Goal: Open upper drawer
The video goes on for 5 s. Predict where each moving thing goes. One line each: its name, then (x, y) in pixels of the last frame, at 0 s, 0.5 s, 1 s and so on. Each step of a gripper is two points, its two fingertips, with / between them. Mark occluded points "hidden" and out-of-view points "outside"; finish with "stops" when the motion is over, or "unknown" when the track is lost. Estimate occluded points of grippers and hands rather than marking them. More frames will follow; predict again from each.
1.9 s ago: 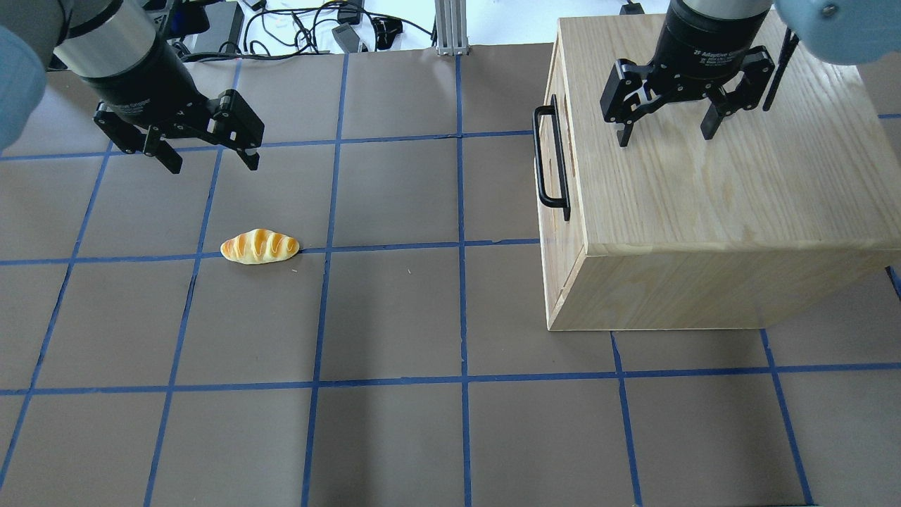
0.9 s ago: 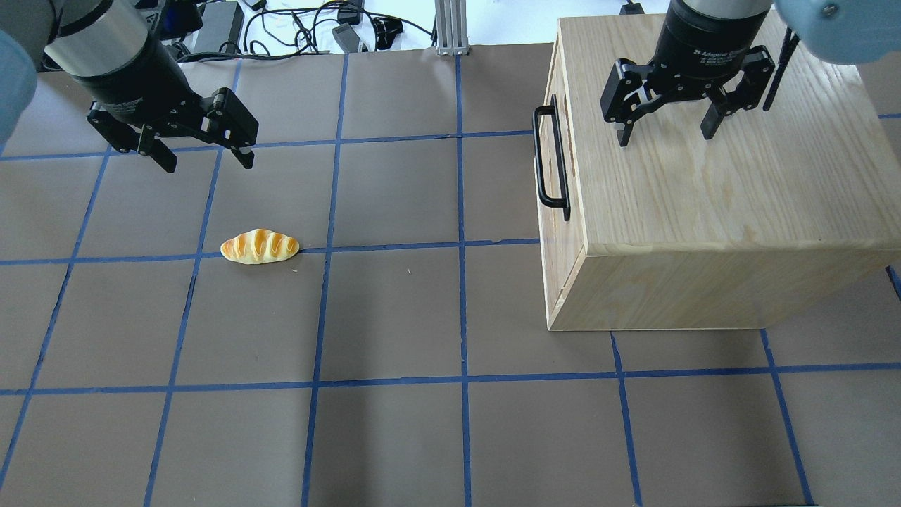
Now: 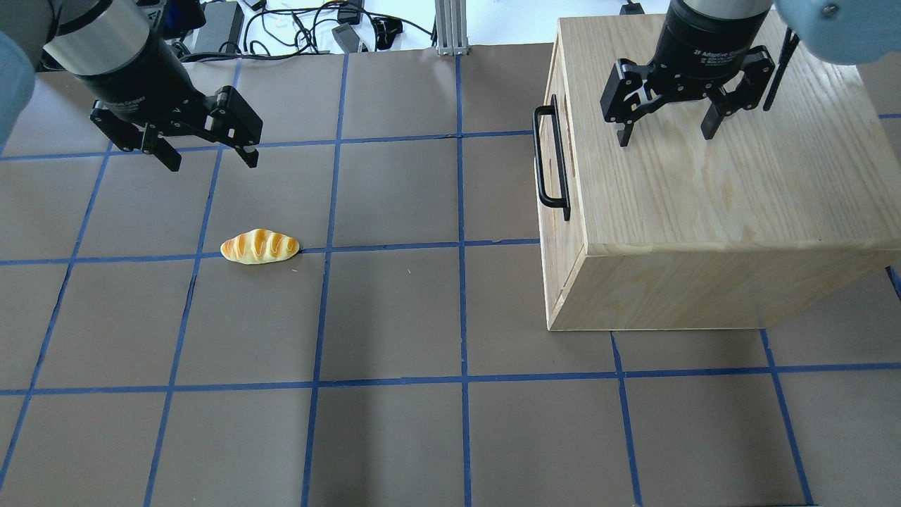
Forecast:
robot's left gripper: (184, 166)/(255, 162) (223, 155)/(293, 150) (311, 155)/(379, 143) (385, 156)/(449, 139) (437, 156)/(498, 136) (473, 166)/(532, 146) (487, 175)/(546, 155) (488, 177)/(546, 158) stops

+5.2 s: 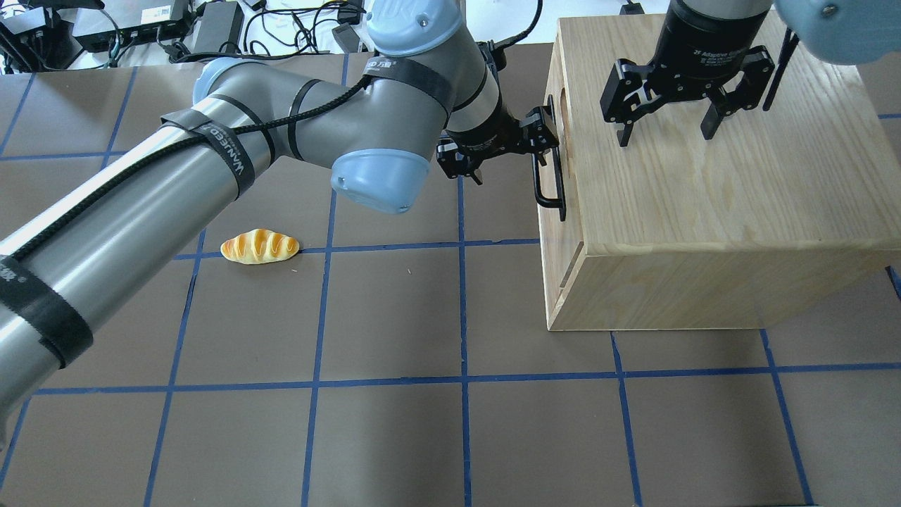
wooden upper drawer with black handle: (674, 158) (672, 158) (668, 158) (660, 158) (650, 159) (647, 159) (640, 159) (639, 159) (632, 159) (622, 160) (611, 160)
robot's left gripper: (482, 178)/(540, 161) (480, 181)/(537, 164) (476, 182)/(534, 166) (468, 181)/(526, 166) (455, 178)/(513, 164) (453, 176)/(511, 162) (446, 173)/(504, 159) (444, 171)/(502, 158) (432, 170)/(489, 156) (421, 166)/(478, 152) (414, 166)/(472, 154)

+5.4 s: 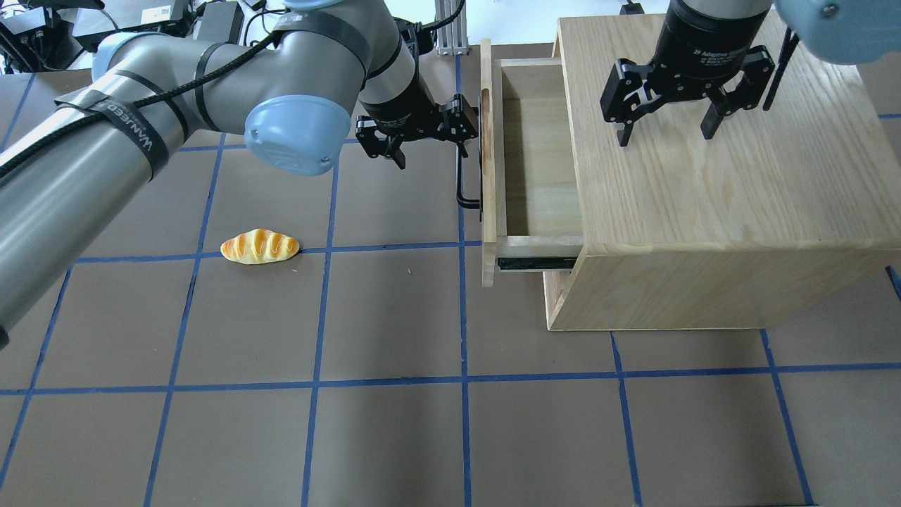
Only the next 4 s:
wooden upper drawer with black handle: (602, 161) (595, 161) (588, 161) (581, 161) (575, 161) stops
robot's left gripper: (406, 163)/(463, 153) (395, 162)/(452, 152) (389, 161)/(446, 150) (387, 160)/(443, 151) (376, 156)/(432, 147) (373, 155)/(430, 146) (361, 149)/(419, 141) (288, 135)/(353, 132) (194, 133)/(265, 131)

